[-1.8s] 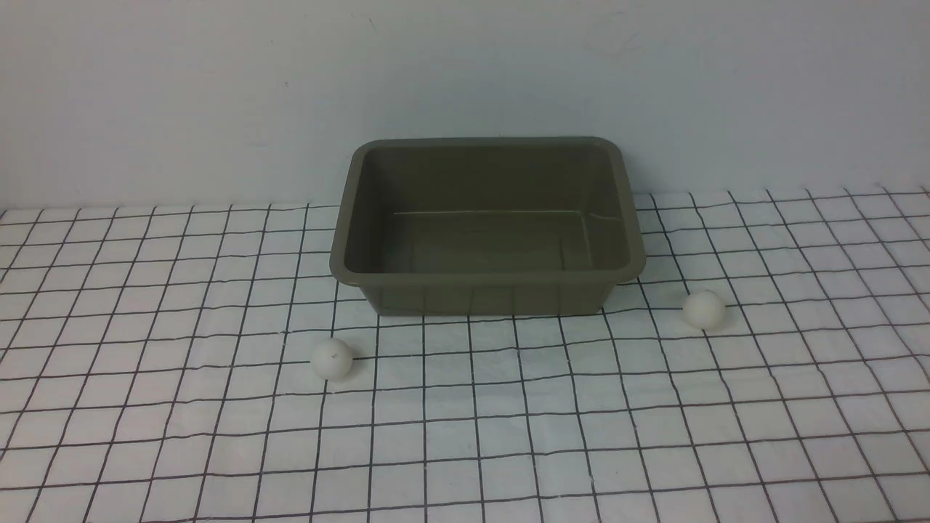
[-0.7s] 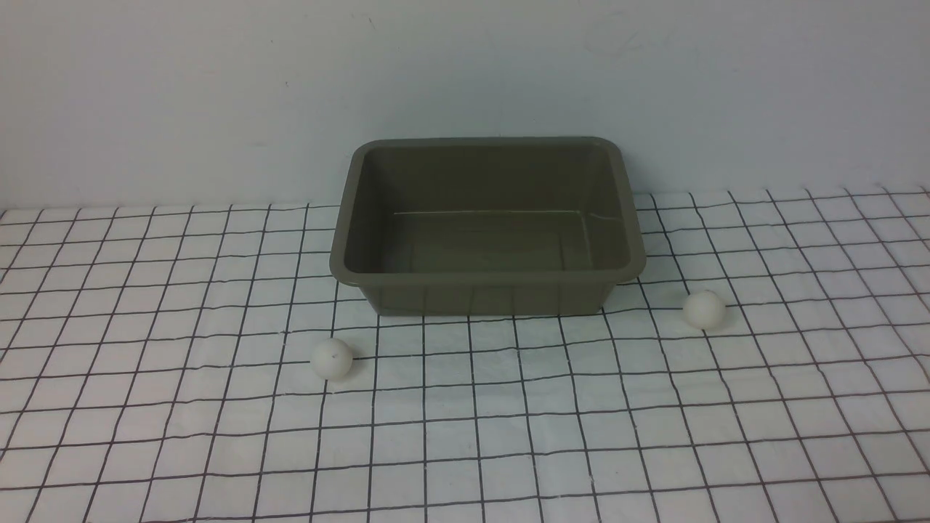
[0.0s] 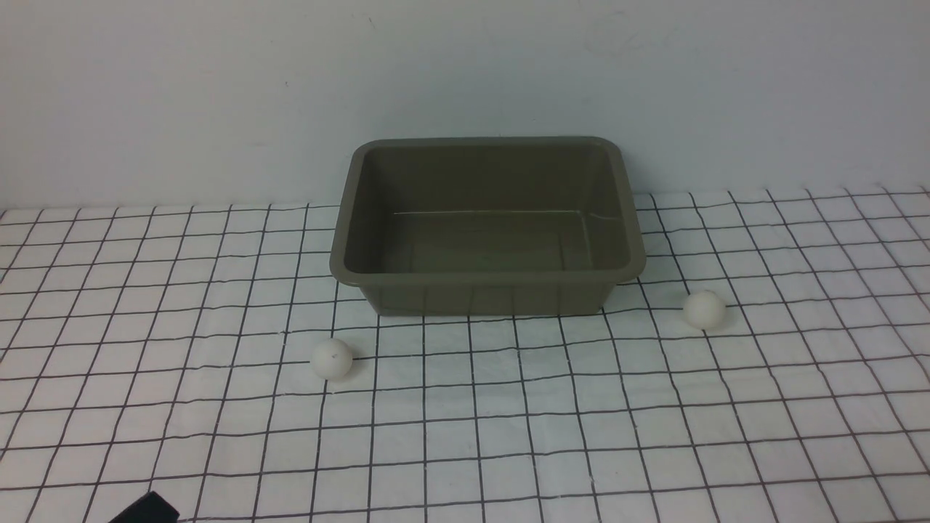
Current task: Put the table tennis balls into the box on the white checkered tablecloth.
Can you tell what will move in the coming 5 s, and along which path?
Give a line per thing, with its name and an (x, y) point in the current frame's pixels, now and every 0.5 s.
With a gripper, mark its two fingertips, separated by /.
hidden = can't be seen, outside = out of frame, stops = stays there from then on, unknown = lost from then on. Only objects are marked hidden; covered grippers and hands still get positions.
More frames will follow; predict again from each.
white table tennis ball: (705, 309) (705, 309) (705, 309) (705, 309) (705, 309) (705, 309) (705, 309) (705, 309) (716, 290) (643, 196) (566, 193)
robot's left gripper: (163, 512)/(163, 512) (132, 483)/(132, 483) (126, 472)/(126, 472) (186, 387)/(186, 387) (152, 387)/(152, 387) (172, 401)/(172, 401) stops
robot's right gripper: outside outside outside outside (860, 265)/(861, 264) (738, 232)/(749, 230) (687, 284)/(739, 271) (681, 311)/(732, 299) (685, 313)/(717, 306) (654, 148)/(689, 140) (524, 218)/(554, 206)

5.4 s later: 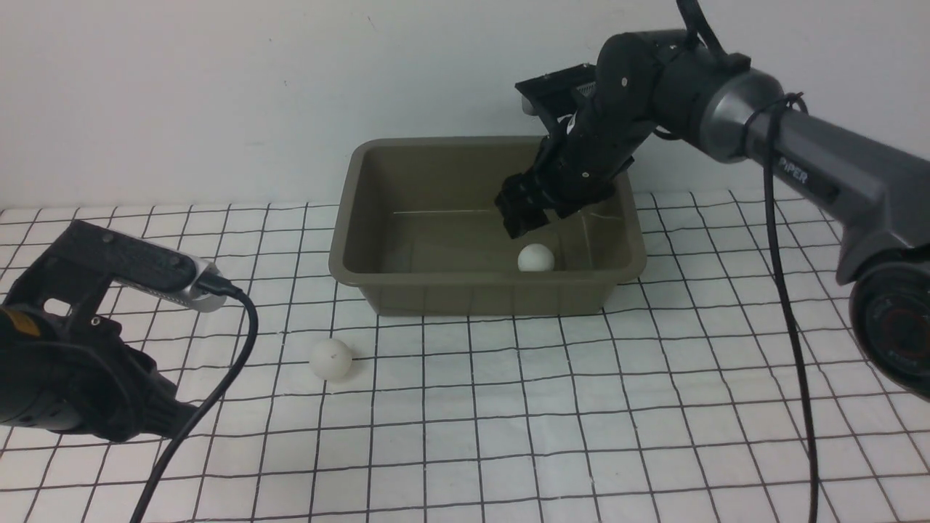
white table tennis ball: (536, 261) (522, 244) (504, 236) (487, 227) (484, 232) (491, 241) stops
white table tennis ball: (333, 359) (333, 359) (333, 359) (333, 359) hidden (283, 368) (339, 291) (402, 225) (437, 268) (456, 259) (461, 261)
robot's left gripper: (169, 399)/(169, 399) (242, 329)/(272, 339) (289, 340)/(338, 353) (340, 358)/(383, 376) (324, 380)/(351, 392) (303, 366)/(330, 380) (326, 292)/(354, 305) (412, 204)/(436, 219) (436, 156)/(468, 176) (371, 45)/(371, 45) (240, 268)/(240, 268)
robot's right gripper: (513, 229)/(552, 213) (566, 10)/outside outside outside outside outside outside outside outside outside outside

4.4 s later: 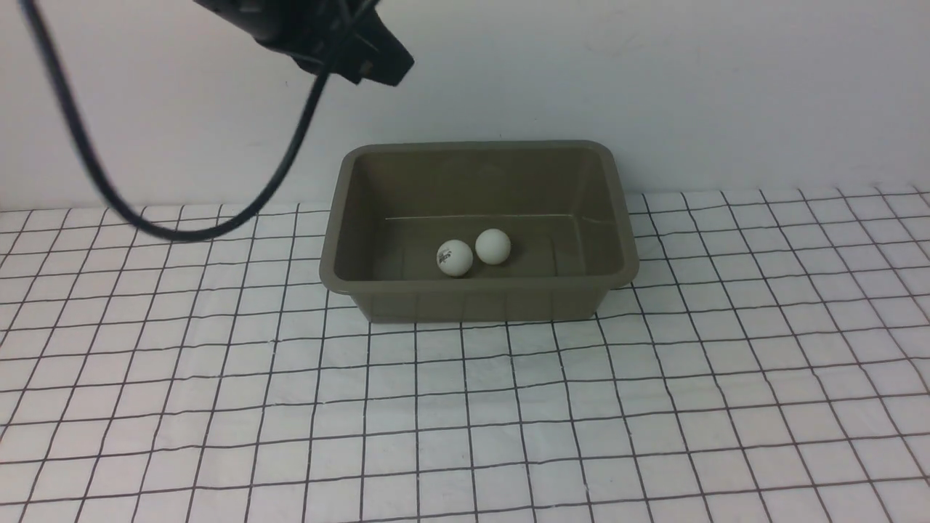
robot's left gripper: (388, 57)/(388, 57) (271, 187)/(271, 187) (161, 424)/(161, 424) (141, 425)/(141, 425) outside outside outside outside stops

